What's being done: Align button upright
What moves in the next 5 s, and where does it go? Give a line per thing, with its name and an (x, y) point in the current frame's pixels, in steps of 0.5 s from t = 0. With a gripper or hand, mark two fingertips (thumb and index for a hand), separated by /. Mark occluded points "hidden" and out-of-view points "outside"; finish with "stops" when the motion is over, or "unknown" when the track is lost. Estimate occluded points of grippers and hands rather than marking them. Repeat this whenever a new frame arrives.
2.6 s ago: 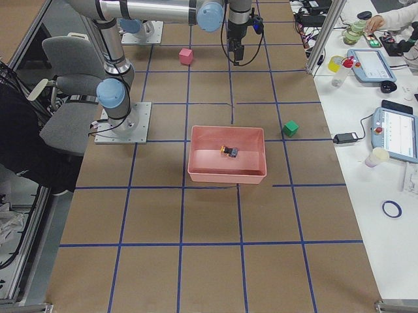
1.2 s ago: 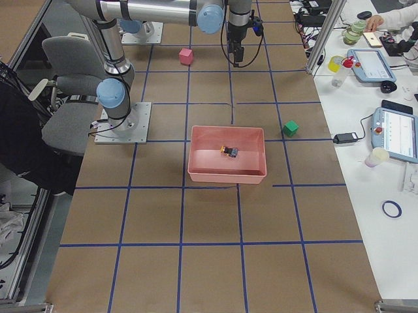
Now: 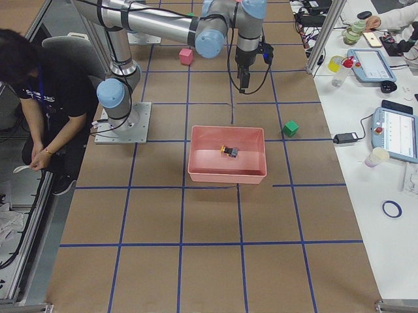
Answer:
yellow-capped push button: (229, 151) (229, 151) (229, 151) (229, 151) (229, 151) (229, 152) (231, 151) (234, 144) (240, 129) (247, 95) (250, 71)
hand of person in black on the left: (33, 161)/(31, 166) (29, 156)/(24, 162) (24, 152)/(16, 159) (25, 156)/(18, 161) (27, 162)/(21, 165) (29, 165)/(23, 168) (31, 165)/(25, 168) (31, 166)/(26, 169) (31, 165)/(25, 168) (42, 146)/(37, 151) (48, 135)/(43, 141)
hand of person in black on the right: (31, 163)/(30, 169) (40, 165)/(41, 171) (49, 167)/(51, 172) (63, 152)/(66, 157) (79, 132)/(83, 137) (89, 118)/(93, 124) (87, 117)/(92, 123) (85, 116)/(90, 123) (91, 104)/(95, 110) (70, 123)/(69, 130) (57, 134)/(54, 142)
hand of person in white: (370, 29)/(364, 29) (370, 29)/(364, 29) (370, 29)/(364, 29) (370, 29)/(364, 30) (370, 30)/(365, 30) (371, 32)/(365, 34) (373, 37)/(365, 41) (373, 36)/(366, 40) (370, 28)/(365, 29) stops
robot's right gripper: (239, 78)/(241, 92) (242, 111)/(242, 127) (235, 129)/(233, 145) (234, 141)/(230, 156) (231, 144)/(226, 159) (229, 145)/(224, 159) (228, 150)/(226, 156) (232, 139)/(230, 145) (241, 119)/(240, 125) (249, 85)/(249, 90) (248, 69)/(249, 73)

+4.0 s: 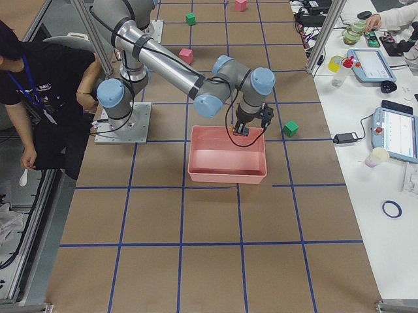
yellow-capped push button: (240, 130) (247, 96) (250, 71) (247, 66) (245, 64) stops
hand of person in black on the left: (31, 166)/(25, 169) (42, 147)/(36, 152) (48, 135)/(43, 141) (47, 134)/(43, 140) (40, 140)/(36, 145) (32, 149)/(27, 152) (25, 156)/(20, 158) (25, 158)/(21, 160) stops
hand of person in black on the right: (91, 104)/(95, 110) (70, 123)/(70, 129) (57, 134)/(54, 142) (57, 133)/(55, 141) (54, 130)/(53, 137) (50, 126)/(49, 133) (46, 123)/(47, 129) (46, 120)/(48, 127) (46, 118)/(49, 126) (47, 116)/(49, 124) (47, 115)/(48, 122)
hand of person in white: (370, 28)/(365, 29) (369, 28)/(363, 29) (369, 29)/(363, 29) (373, 32)/(366, 33) (376, 29)/(369, 30) (379, 24)/(372, 23) (382, 21)/(376, 20) (387, 27)/(381, 25) (393, 34)/(387, 31) stops
robot's left gripper: outside outside outside outside outside outside outside outside outside/(217, 5) (221, 14)/(225, 23) (224, 35)/(228, 44)
robot's right gripper: (241, 120)/(240, 126) (249, 86)/(249, 91) (248, 69)/(249, 73) (245, 65)/(246, 69) (241, 62)/(242, 66) (241, 63)/(242, 67) (241, 65)/(241, 69) (241, 56)/(244, 67) (244, 64)/(247, 75) (233, 59)/(234, 72) (229, 54)/(230, 67)

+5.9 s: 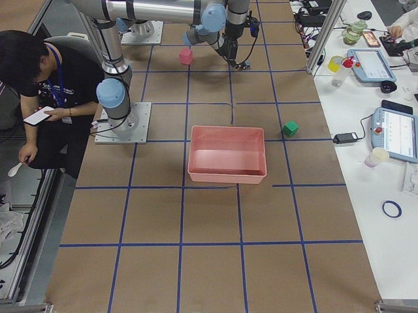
robot's left gripper: (232, 58)/(236, 67) (234, 60)/(237, 69) (235, 62)/(238, 70) (237, 64)/(239, 68) (241, 58)/(242, 63) (235, 56)/(236, 60) (226, 59)/(230, 62) (222, 61)/(227, 64) (224, 61)/(229, 64) (224, 55)/(235, 61) (231, 31)/(241, 36)

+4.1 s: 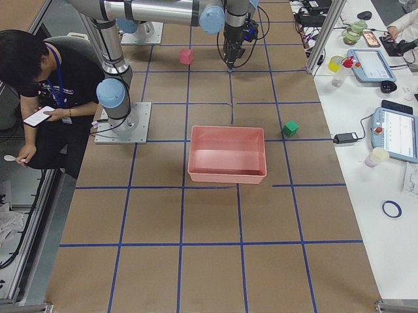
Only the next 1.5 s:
robot's left gripper: (224, 61)/(229, 64) (226, 51)/(237, 56) (232, 24)/(241, 29) outside/(234, 4)

